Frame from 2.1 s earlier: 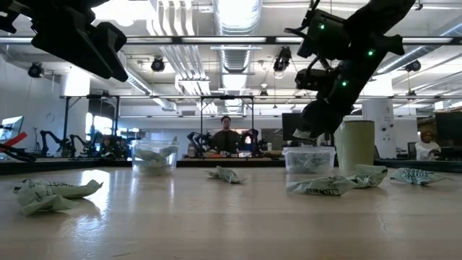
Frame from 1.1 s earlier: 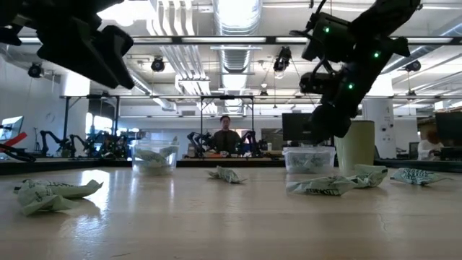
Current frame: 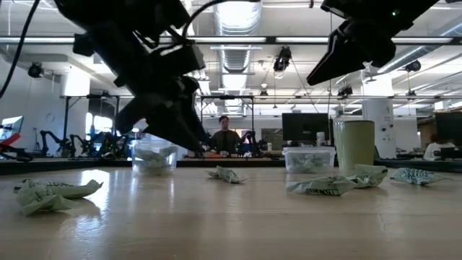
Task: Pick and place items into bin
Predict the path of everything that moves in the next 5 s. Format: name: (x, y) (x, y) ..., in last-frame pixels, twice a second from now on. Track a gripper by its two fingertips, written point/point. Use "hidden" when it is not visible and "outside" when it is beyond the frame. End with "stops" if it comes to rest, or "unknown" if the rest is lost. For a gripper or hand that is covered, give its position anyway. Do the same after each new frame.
crumpled pale green wrapper: (218, 174) (218, 174) (219, 174) (221, 173) (213, 142) (175, 117) (161, 133) (165, 152) stops
robot's left gripper: (205, 142)/(200, 150) (211, 167)/(206, 175) (212, 173)/(210, 176) (208, 176)/(208, 176) (200, 144)/(200, 144) (165, 119)/(165, 119) (148, 128)/(148, 128) stops
robot's right gripper: (310, 83)/(309, 81) (309, 81)/(308, 79) (309, 81)/(308, 79) (309, 80)/(308, 79) (309, 81)/(308, 80) (309, 83)/(309, 82) (310, 84)/(309, 83) (316, 88)/(314, 88) (350, 142)/(345, 143) (361, 153)/(357, 154) (372, 178)/(367, 177)

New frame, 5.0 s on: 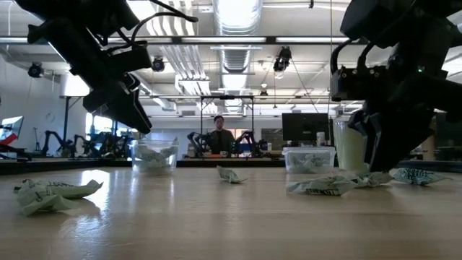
crumpled pale green wrapper: (372, 177) (354, 177) (321, 137) (308, 129) (309, 140) (310, 150) (310, 155) stops
crumpled pale green wrapper: (370, 181) (380, 181) (380, 181) (380, 181) (380, 181) (380, 181) (380, 181) (380, 181) (380, 181) (379, 183) (358, 168)
robot's right gripper: (372, 178)/(367, 177) (364, 170)/(364, 170) (316, 126)/(316, 126) (317, 126)/(317, 126) (317, 133)/(319, 130) (311, 124)/(313, 120) (304, 110)/(297, 115) (368, 141)/(360, 145) (377, 163)/(370, 165) (378, 174)/(371, 176) (379, 187)/(376, 187)

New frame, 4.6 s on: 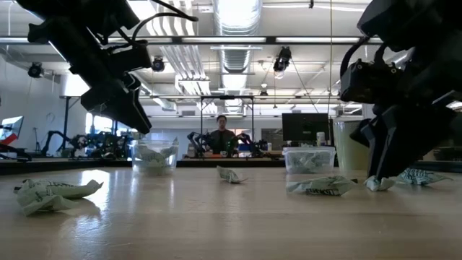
crumpled pale green wrapper: (379, 183) (353, 164) (326, 144) (306, 119) (305, 139) (305, 155) stops
crumpled pale green wrapper: (230, 176) (230, 176) (230, 176) (230, 176) (230, 176) (230, 176) (230, 176) (230, 176) (230, 176) (230, 176) (221, 166)
robot's left gripper: (149, 127)/(147, 131) (149, 127)/(147, 131) (149, 127)/(147, 131) (149, 127)/(147, 131) (149, 127)/(147, 131) (149, 128)/(147, 131) (171, 110)/(170, 112) (205, 142)/(200, 147) (224, 166)/(219, 172) (222, 174)/(218, 180) (222, 173)/(220, 177)
robot's right gripper: (380, 182)/(373, 183) (378, 184)/(377, 184) (327, 145)/(327, 145) (308, 111)/(308, 111) (310, 133)/(312, 131) (308, 122)/(312, 116) (308, 105)/(312, 101) (310, 109)/(312, 106) stops

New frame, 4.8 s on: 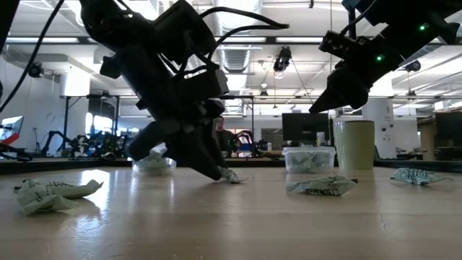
crumpled pale green wrapper: (230, 176) (209, 152) (188, 129) (170, 130) (153, 148) (150, 151) stops
crumpled pale green wrapper: (417, 176) (417, 176) (417, 176) (417, 176) (417, 176) (417, 176) (417, 176) (417, 176) (422, 174) (427, 172) (404, 158)
robot's left gripper: (223, 173)/(219, 179) (221, 171)/(221, 172) (188, 135)/(188, 135) (152, 121)/(152, 121) (147, 133)/(147, 135) (156, 116)/(155, 124) (156, 104)/(156, 110) (156, 106)/(155, 111) stops
robot's right gripper: (311, 111)/(313, 108) (311, 112)/(313, 109) (314, 116)/(315, 113) (314, 117)/(316, 114) (314, 117)/(315, 114) (317, 125)/(317, 124) (376, 148)/(375, 151) (400, 160)/(401, 162) (408, 174)/(408, 176) (413, 181)/(413, 182) (397, 174)/(397, 174)

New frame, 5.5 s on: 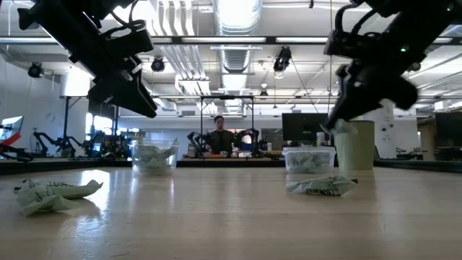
crumpled pale green wrapper: (339, 128) (320, 124) (313, 132) (313, 148) (313, 154) stops
crumpled pale green wrapper: (62, 189) (62, 189) (62, 189) (62, 189) (62, 189) (62, 189) (62, 189) (63, 189) (66, 184) (93, 153) (149, 95)
robot's left gripper: (155, 108)/(154, 114) (155, 108)/(155, 114) (155, 108)/(155, 113) (155, 108)/(155, 114) (150, 114)/(144, 117) (94, 137)/(72, 133) (74, 162)/(37, 165) (69, 180)/(31, 187) (42, 189)/(31, 190) (87, 160)/(86, 160) (145, 98)/(145, 98)
robot's right gripper: (329, 128)/(329, 128) (315, 104)/(315, 104) (310, 127)/(310, 127) (307, 131)/(311, 128) (296, 118)/(296, 118) (306, 113)/(303, 115) stops

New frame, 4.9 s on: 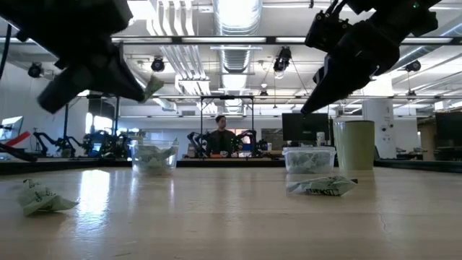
crumpled pale green wrapper: (149, 89) (149, 120) (155, 136) (157, 143) stops
crumpled pale green wrapper: (323, 186) (323, 186) (323, 186) (323, 186) (323, 186) (323, 186) (325, 186) (319, 177) (298, 149) (299, 126) (307, 133)
robot's left gripper: (142, 98)/(142, 98) (144, 128)/(144, 128) (151, 130)/(150, 130) (153, 127)/(151, 134) (145, 86)/(143, 90) (139, 77)/(136, 80) stops
robot's right gripper: (306, 112)/(304, 113) (304, 110)/(302, 112) (304, 110)/(302, 112) (304, 110)/(303, 112) (315, 111)/(309, 116) (320, 165)/(311, 169) (327, 179)/(312, 183) (324, 189)/(318, 189) (295, 152)/(294, 151) (294, 114)/(294, 114) (309, 136)/(309, 135)

